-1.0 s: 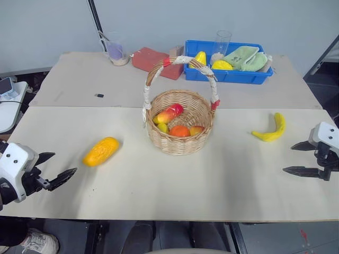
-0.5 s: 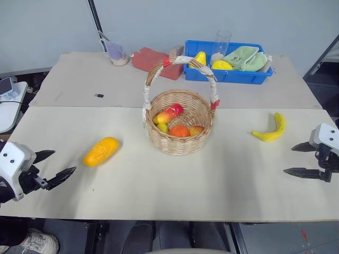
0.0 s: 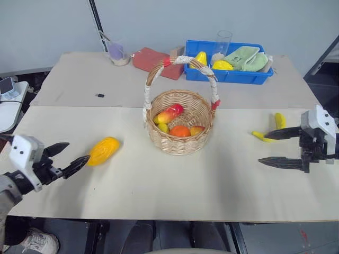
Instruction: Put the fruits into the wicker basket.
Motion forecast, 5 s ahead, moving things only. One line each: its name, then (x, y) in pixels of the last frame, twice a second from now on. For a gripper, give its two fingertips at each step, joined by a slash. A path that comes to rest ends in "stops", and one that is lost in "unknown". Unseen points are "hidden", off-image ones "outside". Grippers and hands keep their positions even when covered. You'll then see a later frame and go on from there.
orange-yellow papaya: (101, 151) (100, 149) (102, 149) (158, 108) (179, 117) (182, 120) stops
yellow banana: (274, 131) (274, 131) (274, 131) (274, 131) (274, 131) (274, 131) (275, 132) (274, 133) (211, 118) (179, 112) (180, 111)
left gripper: (69, 143)/(91, 156) (92, 140)/(110, 151) (97, 144)/(113, 152) (154, 98)/(171, 116) (175, 93)/(190, 117) (186, 122)/(193, 154) (182, 124)/(188, 158) (175, 118)/(182, 150) (146, 118)/(159, 145) (133, 116)/(149, 141) (133, 116)/(149, 142)
right gripper: (264, 137)/(258, 160) (224, 125)/(226, 159) (216, 124)/(218, 157) (231, 111)/(225, 141) (239, 110)/(228, 138) (284, 117)/(268, 122) (284, 115)/(273, 126) (278, 129)/(272, 134) (216, 113)/(209, 119) (187, 97)/(177, 105) (207, 113)/(197, 126)

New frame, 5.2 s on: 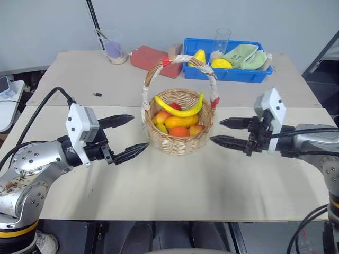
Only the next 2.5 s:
orange-yellow papaya: (182, 122) (184, 121) (186, 119) (220, 111) (241, 107) (239, 108)
yellow banana: (182, 110) (183, 109) (185, 107) (221, 98) (244, 94) (244, 96)
wicker basket: (180, 116) (182, 115) (185, 113) (220, 103) (240, 98) (237, 98)
left gripper: (135, 116)/(149, 143) (139, 115)/(154, 142) (142, 114)/(157, 140) (147, 111)/(160, 138) (138, 117)/(152, 141) (110, 134)/(127, 153)
right gripper: (219, 123)/(210, 138) (219, 108)/(211, 118) (214, 99)/(210, 102) (247, 91)/(244, 93) (268, 99)/(262, 106) (273, 126)/(258, 146)

